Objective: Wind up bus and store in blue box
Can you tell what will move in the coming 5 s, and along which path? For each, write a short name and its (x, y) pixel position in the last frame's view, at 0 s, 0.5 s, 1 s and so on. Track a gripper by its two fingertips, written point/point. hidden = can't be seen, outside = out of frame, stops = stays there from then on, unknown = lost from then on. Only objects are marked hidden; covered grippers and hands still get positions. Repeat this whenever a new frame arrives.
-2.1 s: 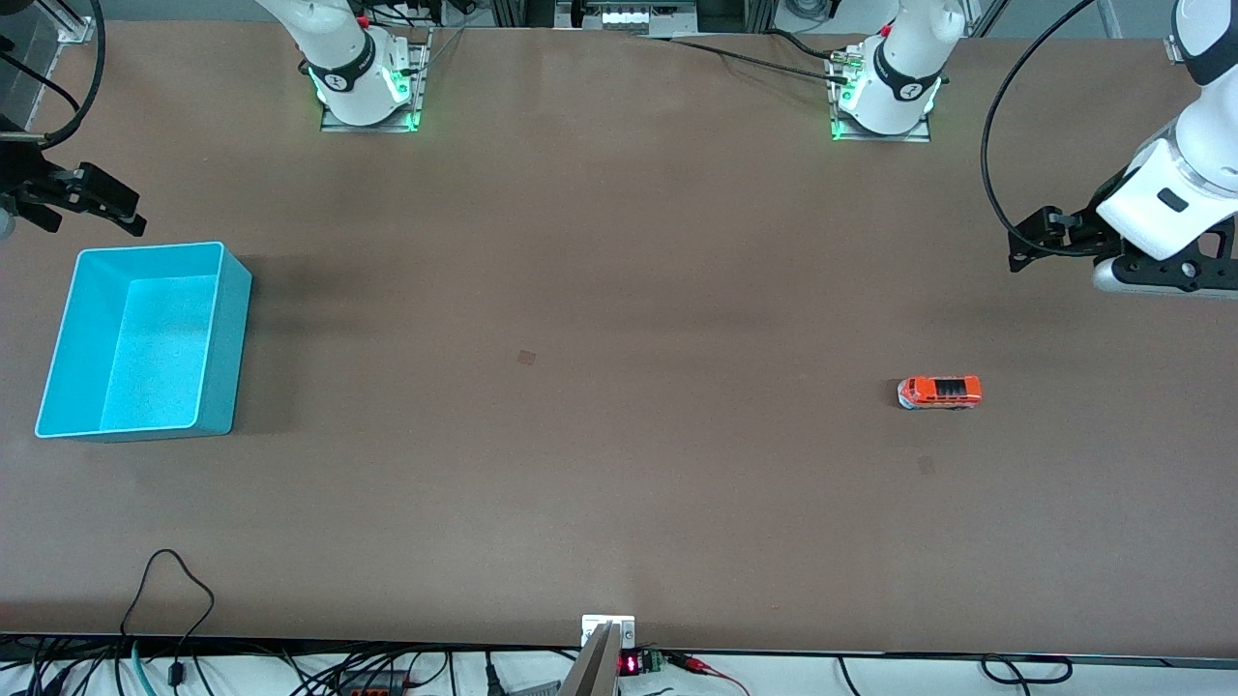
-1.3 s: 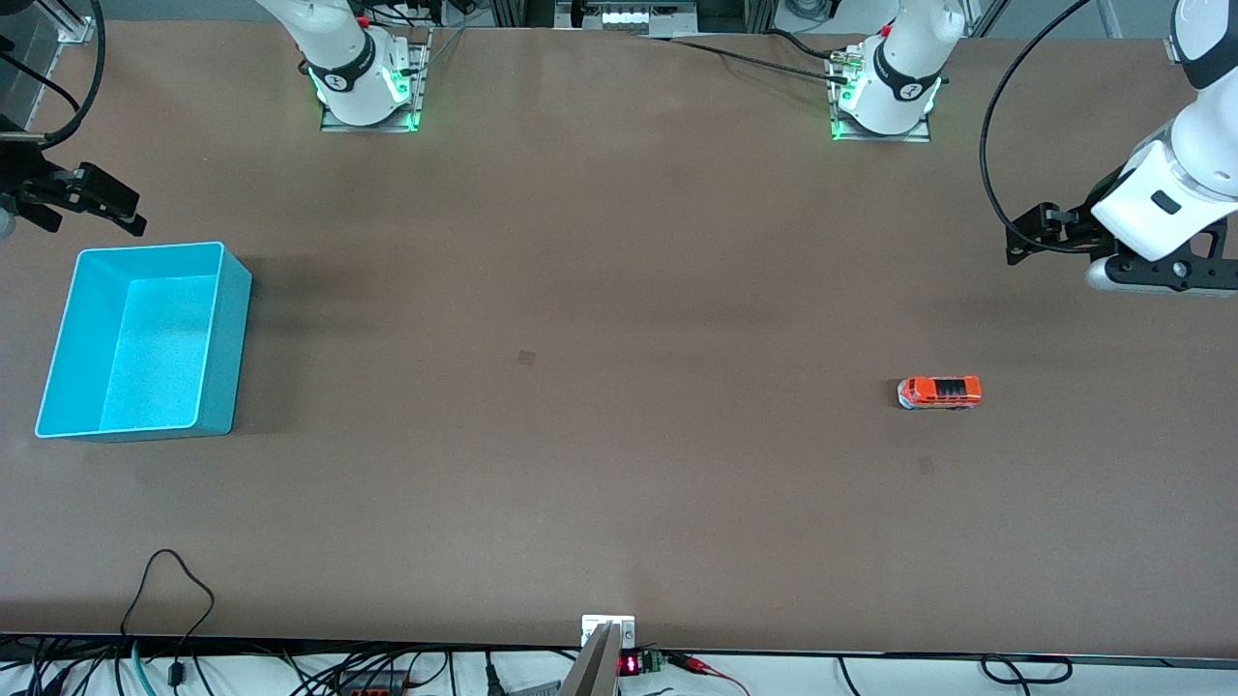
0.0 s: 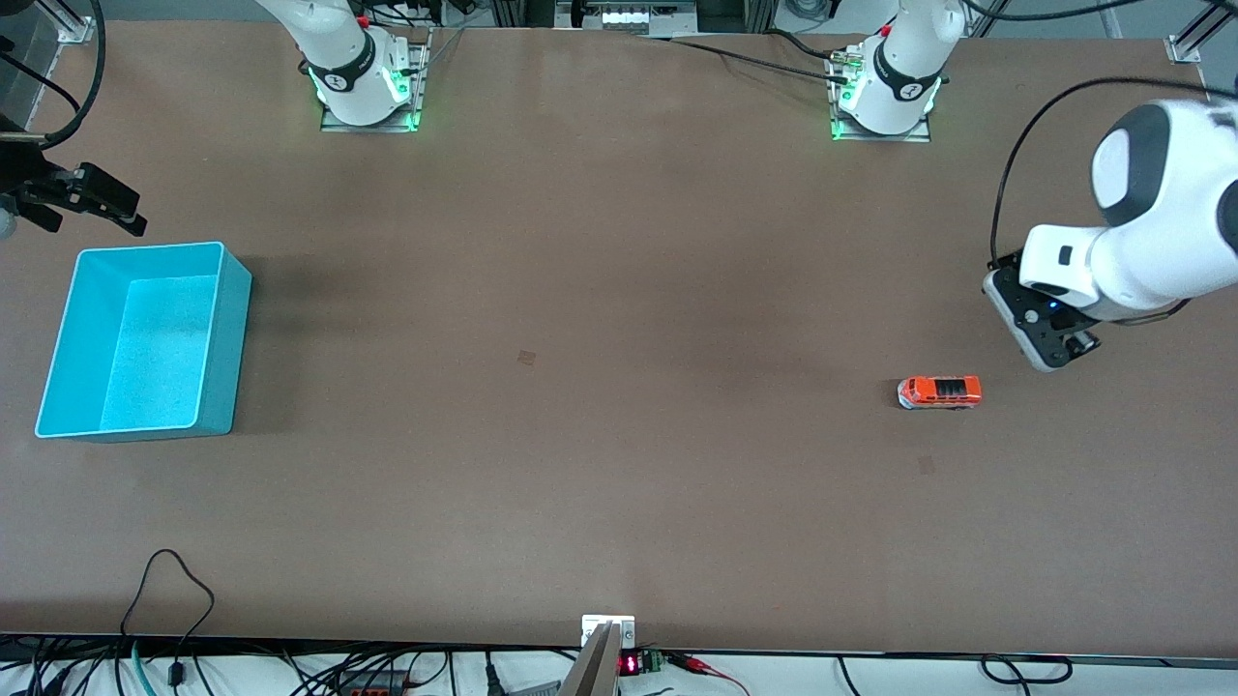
orange toy bus: (940, 392) (940, 392) (940, 392) (940, 392) (940, 392) (953, 392) (996, 391) (1041, 389) (1068, 387) (1070, 387) (1005, 385)
robot's left gripper: (991, 289)/(1026, 343) (978, 357)/(994, 409) (957, 365)/(968, 414) (941, 368)/(949, 409) (938, 377)/(943, 403) (938, 377)/(943, 403) (979, 377)/(985, 402) (1046, 374)/(1053, 399) (1070, 371)/(1077, 397) (1072, 369)/(1079, 397) (1076, 355)/(1086, 404)

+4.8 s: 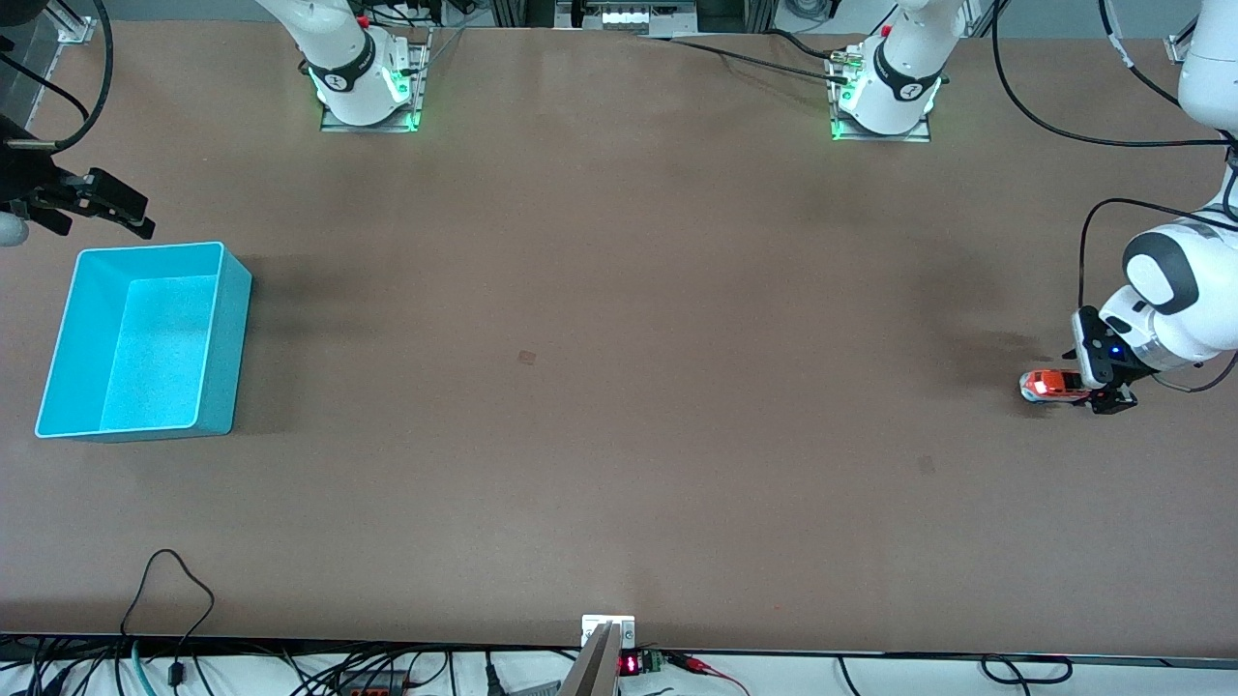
orange toy bus: (1064, 387) (936, 384) (796, 381) (536, 379) (302, 374) (278, 373) stops
robot's left gripper: (1069, 359)/(1079, 401) (1083, 348)/(1093, 399) (1096, 311)/(1114, 366) (1108, 261)/(1147, 311) (1045, 242)/(1103, 279) (1041, 245)/(1103, 277) (1037, 258)/(1105, 285) (1021, 254)/(1096, 256) (1024, 253)/(1099, 255) stops
robot's right gripper: (75, 230)/(150, 233) (75, 230)/(150, 233) (74, 230)/(150, 233) (74, 230)/(150, 233) (74, 230)/(150, 233) (75, 230)/(151, 234) (91, 240)/(164, 243) (145, 286)/(213, 285) (163, 345)/(223, 325) (204, 389)/(245, 344) (248, 392)/(263, 340)

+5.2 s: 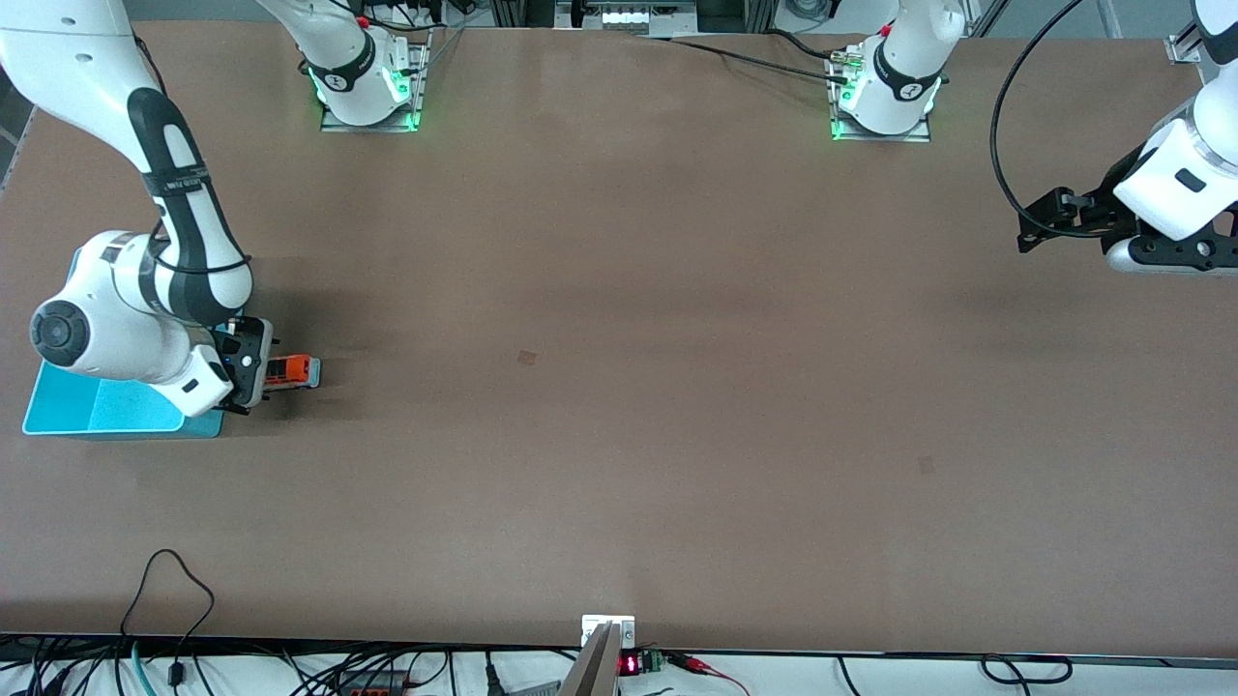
orange toy bus: (279, 373) (279, 373) (278, 377) (261, 392) (228, 411) (170, 378) (133, 355) (131, 351) (144, 357) (163, 359) (164, 360)
robot's right gripper: (264, 395)/(273, 344) (275, 400)/(281, 350) (282, 392)/(284, 359) (273, 410)/(279, 381) (215, 424)/(243, 400) (148, 386)/(179, 379) (107, 358)/(138, 358) (123, 356)/(152, 357) (131, 364)/(160, 365) (151, 365)/(179, 366) (139, 366)/(179, 368)

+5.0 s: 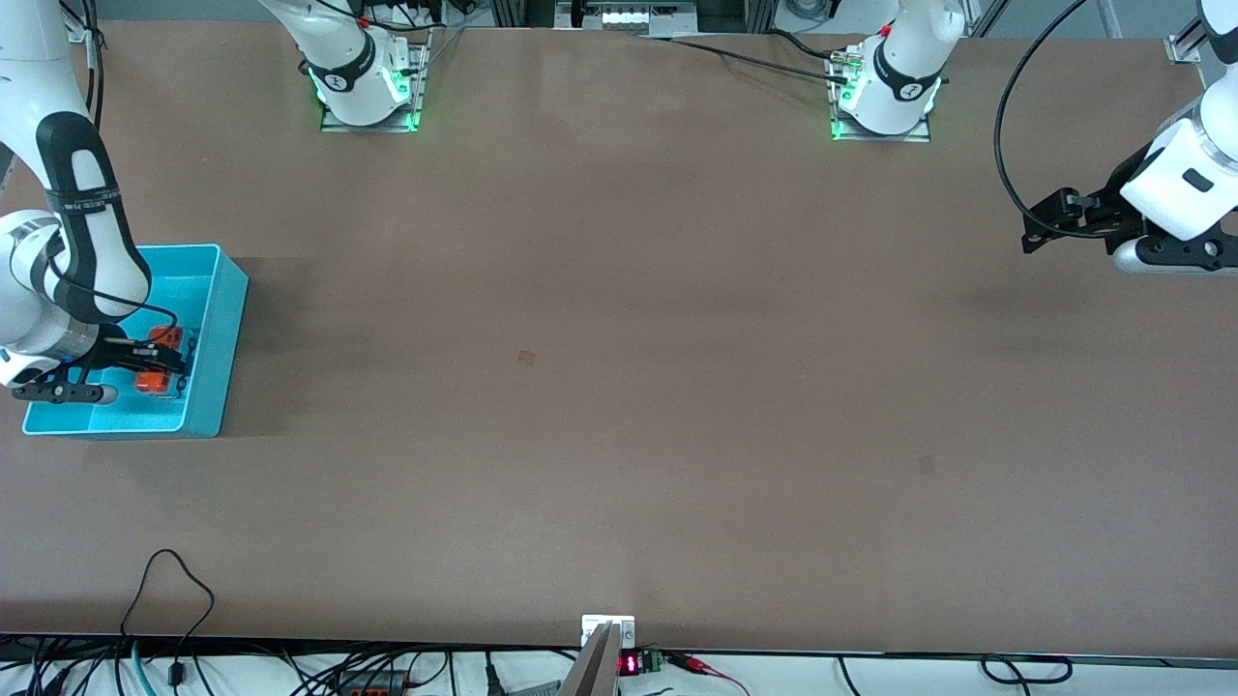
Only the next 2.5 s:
robot's right gripper: (140, 366)/(179, 368) (67, 358)/(126, 358) (80, 345)/(142, 343) (97, 307)/(163, 309) (62, 280)/(135, 284) (78, 250)/(150, 253)

